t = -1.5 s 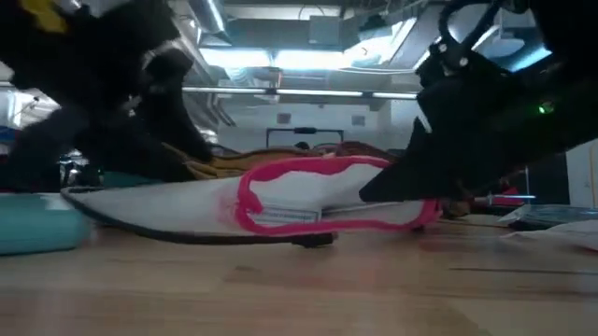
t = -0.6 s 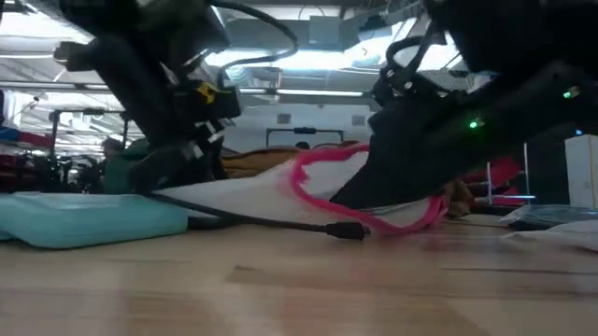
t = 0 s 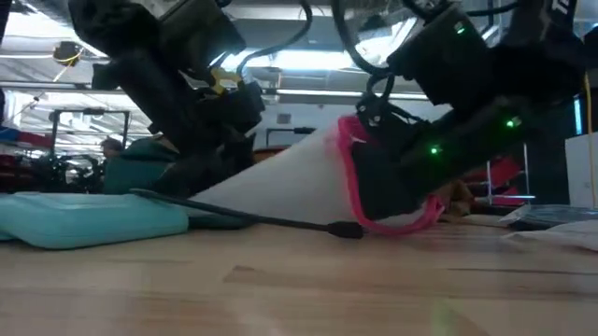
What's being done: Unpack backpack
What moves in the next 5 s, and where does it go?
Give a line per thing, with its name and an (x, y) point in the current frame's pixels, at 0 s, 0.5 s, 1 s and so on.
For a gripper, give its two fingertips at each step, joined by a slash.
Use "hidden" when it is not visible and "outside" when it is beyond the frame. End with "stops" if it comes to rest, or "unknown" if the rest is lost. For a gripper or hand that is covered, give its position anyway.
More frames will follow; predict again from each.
white mesh pouch with pink zipper: (313, 187) (309, 185) (305, 183) (299, 191) (304, 191) (304, 190) (304, 191) (341, 191) (355, 187) (320, 159) (309, 147)
black USB cable: (241, 217) (234, 220) (227, 224) (207, 229) (192, 227) (192, 227) (192, 229) (159, 252) (154, 257) (154, 265) (154, 267)
light teal case: (92, 219) (89, 220) (87, 220) (58, 222) (36, 223) (36, 223) (36, 223) (15, 225) (11, 225) (8, 224) (6, 224)
left gripper: (226, 205)/(256, 192) (230, 205)/(254, 195) (234, 205)/(253, 198) (211, 206)/(228, 201) (229, 197)/(250, 188) (235, 181)/(259, 176) (234, 202)/(253, 196) (229, 205)/(238, 203) (229, 205)/(238, 203) (225, 201)/(234, 199) (224, 200)/(234, 198)
right gripper: (304, 215)/(310, 206) (285, 217)/(302, 207) (267, 219)/(293, 207) (304, 217)/(318, 205) (313, 213)/(327, 201) (313, 213)/(327, 201) (318, 213)/(332, 201) (353, 221)/(360, 207) (351, 219)/(360, 205) (322, 191)/(332, 176) (291, 149)/(306, 133)

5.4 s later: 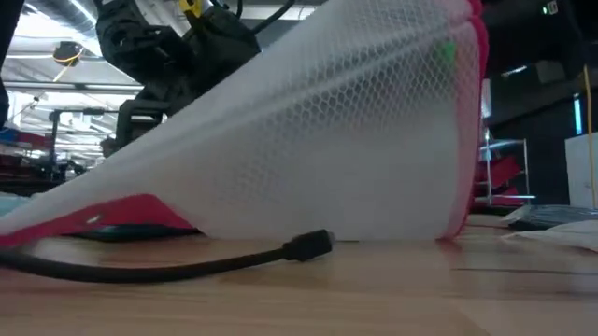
white mesh pouch with pink zipper: (304, 135) (285, 126) (322, 154) (342, 159) (342, 163) (326, 137) (304, 112) (299, 107) (297, 108) (297, 114) (319, 122)
left gripper: (222, 200)/(232, 198) (224, 200)/(234, 198) (226, 200)/(235, 198) (229, 200)/(239, 198) (234, 201)/(249, 198) stops
right gripper: (262, 131)/(280, 112) (257, 103)/(276, 86) (322, 191)/(322, 98) (311, 187)/(315, 82) (308, 190)/(306, 76) (357, 143)/(345, 49) (369, 108)/(363, 35) (363, 103)/(359, 33) (362, 102)/(357, 33) (363, 100)/(361, 35) (348, 111)/(354, 48)

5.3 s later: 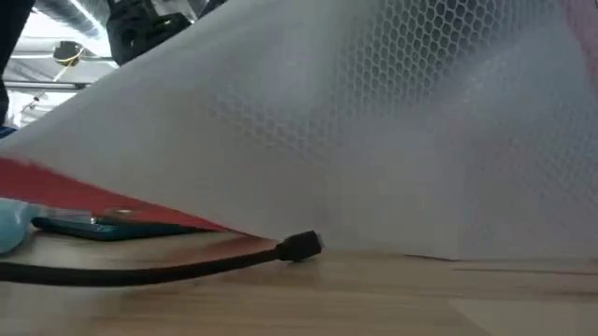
white mesh pouch with pink zipper: (341, 126) (341, 126) (341, 140) (341, 140) (345, 148) (333, 152) (318, 155) (302, 158) (299, 157) (299, 149) (307, 180)
left gripper: (235, 197)/(251, 193) (241, 182)/(259, 177) (254, 171)/(273, 164) (254, 171)/(273, 164) (251, 176)/(270, 170) outside outside outside outside outside (192, 187)/(210, 177)
right gripper: (350, 117)/(360, 56) (383, 117)/(392, 65) (448, 173)/(435, 140) (444, 173)/(435, 140) (459, 165)/(450, 136) outside outside outside outside outside (411, 173)/(404, 159)

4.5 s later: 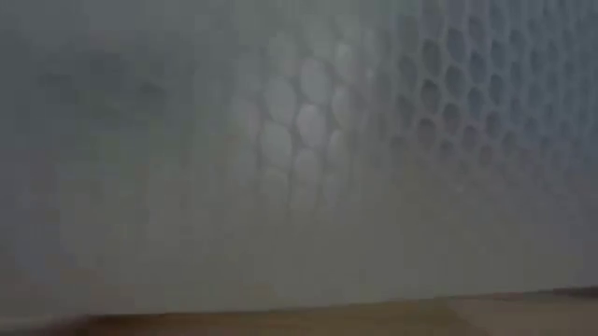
white mesh pouch with pink zipper: (299, 149) (307, 180) (312, 196) (309, 185) (290, 169) (277, 168) (267, 171) (265, 171) (270, 176) (267, 147) (276, 170)
black USB cable: hidden hidden (140, 259) (140, 259) (133, 259) stops
left gripper: outside (192, 187)/(210, 177) (184, 196)/(203, 186) (160, 193)/(178, 185) (143, 180)/(162, 173) (137, 180)/(156, 173) (133, 184)/(152, 177) (131, 185)/(149, 178) (131, 185)/(149, 177) (164, 162)/(183, 150) (204, 141)/(221, 125)
right gripper: outside (411, 173)/(404, 159) (404, 184)/(397, 170) (439, 190)/(430, 174) (415, 184)/(406, 166) (403, 191)/(394, 172) (399, 203)/(390, 182) (438, 210)/(422, 187) (439, 195)/(419, 173) (425, 161)/(404, 138) (410, 181)/(395, 150)

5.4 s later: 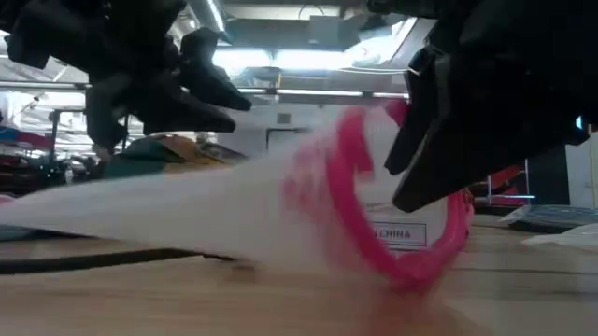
white mesh pouch with pink zipper: (285, 201) (286, 175) (291, 188) (283, 199) (256, 201) (242, 199) (240, 196) (238, 195) (238, 200) stops
small white box labeled Made in China: (385, 231) (385, 231) (385, 231) (379, 230) (338, 226) (318, 225) (327, 224) (336, 224) (346, 223) (357, 223) (367, 224)
black USB cable: (127, 257) (129, 257) (128, 256) (125, 259) (114, 255) (107, 251) stops
left gripper: (235, 126)/(250, 106) outside (182, 230)/(261, 149) (209, 212)/(236, 158) (126, 201)/(134, 167) (61, 201)/(75, 171) (66, 201)/(73, 172) (71, 202)/(73, 173) stops
right gripper: (397, 207)/(389, 171) (386, 201)/(376, 171) (377, 195)/(370, 168) (372, 199)/(370, 163) (353, 191)/(358, 159) (343, 198)/(351, 173) (344, 221)/(355, 197) (347, 239)/(360, 217) (356, 238)/(367, 217) (368, 225)/(379, 207) (390, 188)/(399, 179)

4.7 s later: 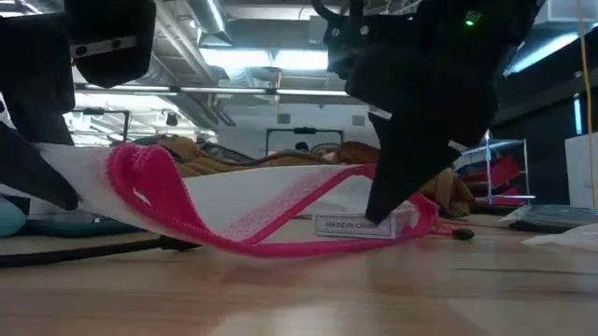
white mesh pouch with pink zipper: (238, 201) (239, 205) (238, 202) (219, 186) (216, 183) (212, 179) (213, 177) (215, 181) stops
small white box labeled Made in China: (359, 224) (370, 224) (372, 224) (375, 224) (363, 222) (351, 220) (354, 220) (398, 224) (407, 225) stops
left gripper: (77, 204)/(79, 175) (76, 204)/(78, 174) (88, 197)/(89, 169) (104, 175)/(103, 152) (112, 176)/(111, 152) (120, 177)/(119, 152) (126, 180)/(126, 153) stops
right gripper: (369, 223)/(380, 206) (396, 176)/(405, 170) (390, 186)/(401, 179) (376, 224)/(396, 213) (348, 217)/(381, 208) (320, 210)/(365, 203) (316, 209)/(367, 203) (373, 213)/(411, 197) (375, 197)/(426, 186) (377, 201)/(433, 192) (381, 212)/(440, 204)

